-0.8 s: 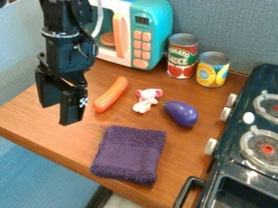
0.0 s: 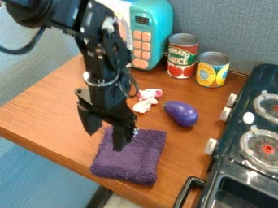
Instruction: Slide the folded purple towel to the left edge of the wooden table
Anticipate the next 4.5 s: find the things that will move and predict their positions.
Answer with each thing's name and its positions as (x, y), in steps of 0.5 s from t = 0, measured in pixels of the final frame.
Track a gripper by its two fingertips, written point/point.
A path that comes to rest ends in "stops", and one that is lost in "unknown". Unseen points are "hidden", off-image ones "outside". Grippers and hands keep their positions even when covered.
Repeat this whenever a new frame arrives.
folded purple towel: (129, 155) (129, 155) (129, 155) (100, 145) (70, 136) (55, 132) (52, 135) stops
black robot gripper: (93, 133)/(119, 149) (107, 144)/(137, 156) (113, 156)/(144, 168) (83, 143)/(110, 158) (53, 131)/(75, 147) (39, 125)/(58, 142) (31, 125)/(50, 144) (39, 101)/(58, 118) (45, 102)/(63, 117) (50, 102)/(68, 117)

